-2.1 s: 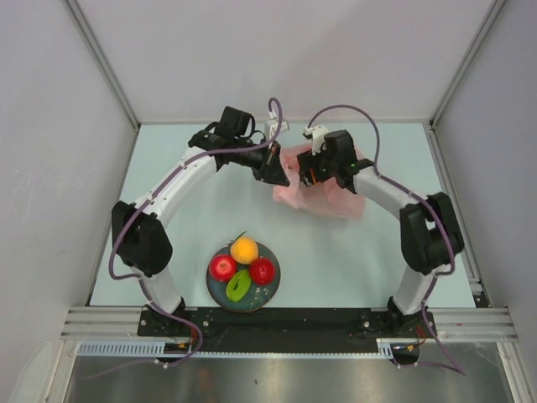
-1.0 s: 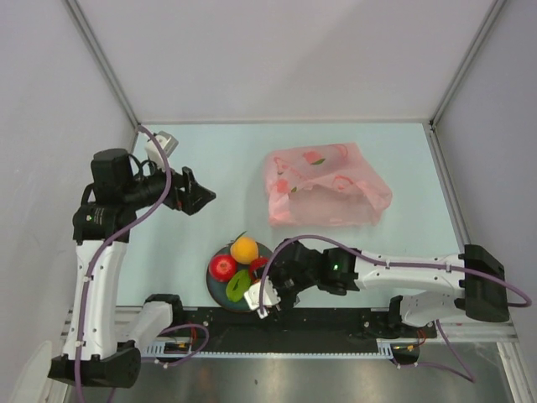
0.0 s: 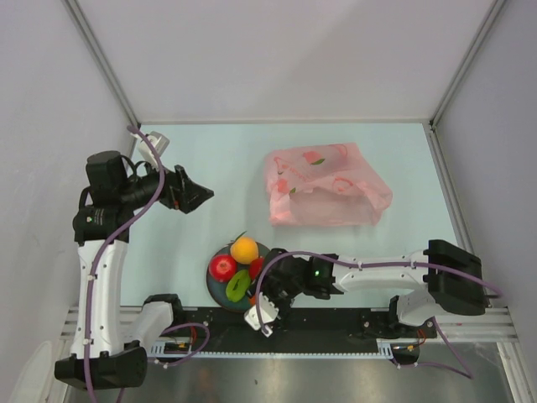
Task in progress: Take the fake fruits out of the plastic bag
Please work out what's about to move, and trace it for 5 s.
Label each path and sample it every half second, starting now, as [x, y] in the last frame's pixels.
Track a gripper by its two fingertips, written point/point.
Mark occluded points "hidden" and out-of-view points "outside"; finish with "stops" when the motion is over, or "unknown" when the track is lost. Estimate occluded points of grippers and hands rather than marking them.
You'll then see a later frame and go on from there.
pink plastic bag: [325, 186] [325, 186] [325, 186] [325, 186] [324, 183] [317, 172] [311, 167] [316, 169] [324, 171] [324, 175] [324, 176]
dark maroon fruit: hidden hidden hidden hidden hidden [314, 170] [312, 168] [312, 171] [298, 200] [258, 264] hidden
robot's left gripper: [191, 181]/[212, 191] [194, 180]/[214, 191] [213, 184]/[229, 197] [266, 215]/[276, 227] [286, 210]/[286, 210] [276, 201]/[276, 201] [277, 201]/[277, 201] [279, 197]/[279, 197] [276, 175]/[288, 189] [210, 171]/[231, 188] [186, 192]/[211, 208]
robot's right gripper: [267, 305]/[250, 288] [272, 303]/[250, 281] [278, 281]/[268, 248] [330, 211]/[340, 199] [315, 204]/[323, 197] [306, 159]/[323, 151] [299, 165]/[320, 155] [302, 162]/[318, 153] [301, 206]/[313, 187] [253, 278]/[250, 251] [224, 311]/[216, 286]

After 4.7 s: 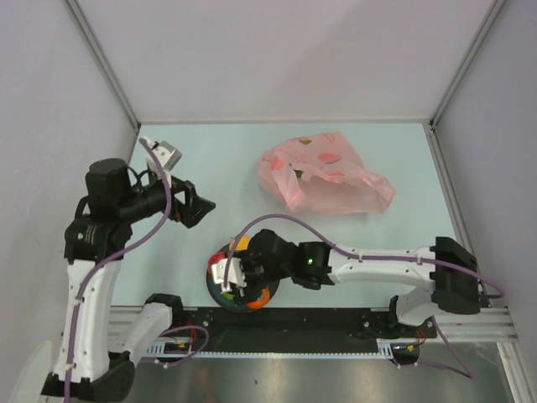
green starfruit: [236, 284] hidden hidden hidden hidden hidden hidden hidden [240, 274] stops
robot's left gripper: [191, 185]/[215, 202] [188, 193]/[212, 209] [192, 198]/[214, 216] [194, 202]/[216, 220] [196, 203]/[217, 221] [197, 201]/[217, 219] [199, 200]/[218, 218] [200, 200]/[219, 217] [199, 200]/[218, 216] stops
robot's right gripper: [234, 295]/[229, 269] [223, 322]/[213, 297] [223, 320]/[213, 297] [220, 315]/[212, 292] [222, 308]/[216, 284] [224, 313]/[216, 281] [222, 317]/[213, 287] [224, 318]/[214, 292] [223, 309]/[220, 284] [221, 307]/[222, 282] [223, 306]/[226, 273]

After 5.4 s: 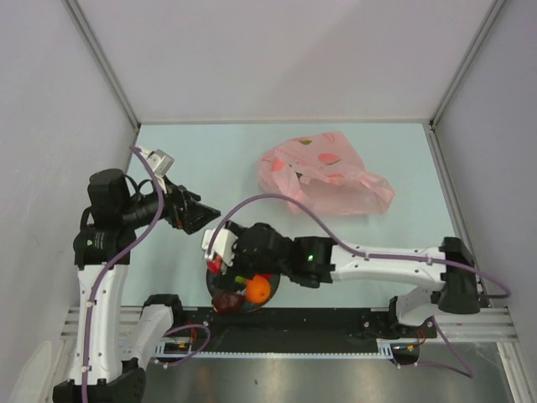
pink plastic bag: [324, 176] [324, 176] [324, 176] [321, 172] [310, 178] [304, 175] [303, 163] [302, 164] [295, 163] [290, 165] [290, 167]
red pomegranate: hidden hidden hidden hidden hidden hidden [316, 165] hidden hidden [305, 152] hidden
robot's left gripper: [201, 197]/[220, 210] [236, 191]/[246, 203] [281, 197]/[292, 206] [288, 186]/[305, 187] [273, 198]/[273, 198] [268, 195]/[268, 195] [274, 179]/[274, 179] [278, 180]/[278, 180] [282, 183]/[282, 183] [284, 185]/[284, 185] [286, 178]/[286, 178]
robot's right gripper: [220, 278]/[228, 243] [301, 186]/[310, 176] [330, 197]/[330, 197] [299, 199]/[299, 199] [311, 187]/[312, 186] [308, 175]/[310, 174] [301, 160]/[305, 156] [306, 176]/[317, 166] [307, 166]/[321, 153] [319, 155]/[322, 153] [315, 173]/[319, 169]

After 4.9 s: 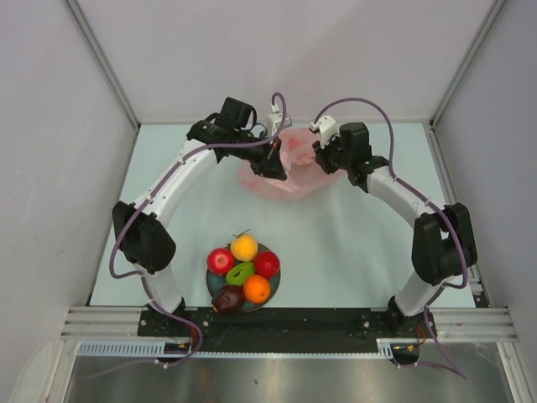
pink plastic bag: [290, 165] [288, 173] [289, 177] [291, 180] [290, 176] [288, 171] [286, 170] [282, 168] [293, 174] stops
red pomegranate: hidden hidden hidden [305, 183] hidden hidden [310, 155] [288, 195] [252, 250] [242, 267] [236, 269]
robot's left gripper: [287, 178]/[287, 178] [282, 179]/[282, 179] [280, 181]/[280, 181] [273, 199]/[273, 199] [276, 200]/[276, 200] [275, 199]/[275, 199] [275, 158]/[288, 176] [234, 124]/[256, 145] [191, 160]/[217, 181] [193, 165]/[218, 185] [207, 161]/[229, 178]
robot's right gripper: [316, 160]/[320, 158] [315, 211]/[318, 208] [305, 200]/[310, 196] [300, 189]/[320, 175] [295, 182]/[315, 169] [296, 162]/[308, 155] [303, 163]/[315, 154] [282, 211]/[288, 192] [253, 263]/[251, 244] [251, 275]/[247, 251] [255, 253]/[256, 225]

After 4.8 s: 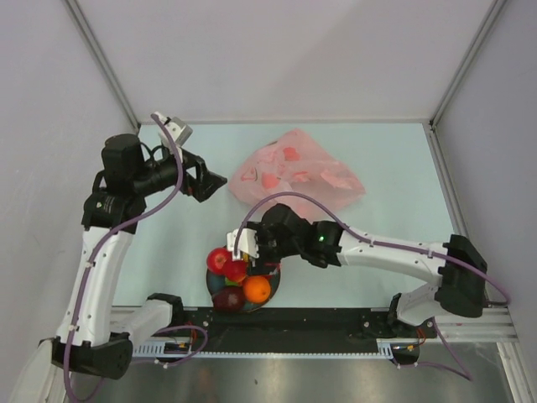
pink plastic bag: [296, 176] [294, 177] [292, 178] [294, 180] [292, 180] [288, 179] [280, 176] [297, 178] [312, 203] [311, 214] [312, 216]
berry sprig with green leaves: hidden hidden hidden hidden hidden hidden hidden hidden [298, 212] [291, 216] [287, 218]
robot's left gripper: [203, 160]/[226, 178] [240, 175]/[255, 193] [272, 188]/[282, 204] [246, 201]/[261, 207] [255, 204]/[263, 199] [245, 186]/[245, 186] [240, 159]/[240, 159] [253, 168]/[253, 168] [273, 196]/[273, 196] [260, 214]/[260, 214] [262, 225]/[262, 225]
robot's right gripper: [251, 266]/[249, 239] [313, 177]/[324, 164] [316, 191]/[320, 186] [287, 210]/[290, 205] [254, 207]/[256, 202] [266, 188]/[270, 183] [294, 179]/[294, 179] [345, 169]/[346, 168] [318, 209]/[322, 205] [304, 214]/[319, 201] [301, 236]/[313, 218]

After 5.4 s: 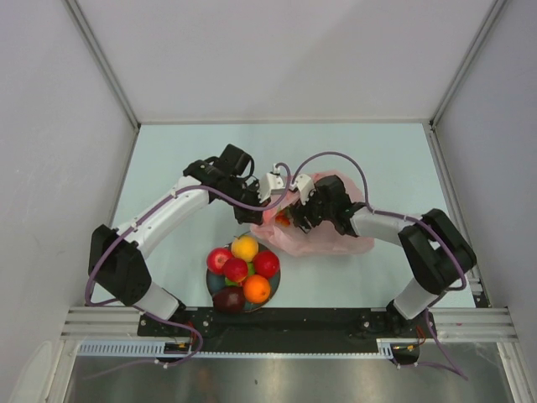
pink plastic bag: [313, 217] [312, 214] [315, 208] [326, 192] [341, 173] [343, 172] [346, 173] stops
berry sprig with green leaves: [287, 217] [287, 214] [296, 209] [316, 198] [326, 185] [295, 198] [258, 241] [255, 265] [259, 263] stops
robot's left gripper: [262, 223]/[262, 223] [263, 221]/[263, 221] [263, 215]/[263, 215] [286, 182]/[286, 182] [287, 148]/[300, 168] [194, 155]/[220, 179] [162, 190]/[192, 206] [170, 199]/[198, 215] [174, 201]/[201, 217] [170, 201]/[198, 212] [159, 210]/[189, 214]
robot's right gripper: [294, 222]/[306, 207] [294, 217]/[298, 212] [307, 194]/[307, 194] [324, 199]/[324, 199] [339, 179]/[339, 179] [297, 179]/[297, 179] [260, 236]/[260, 236] [259, 255]/[259, 255] [257, 269]/[258, 239] [298, 208]/[319, 186] [330, 212]/[358, 200]

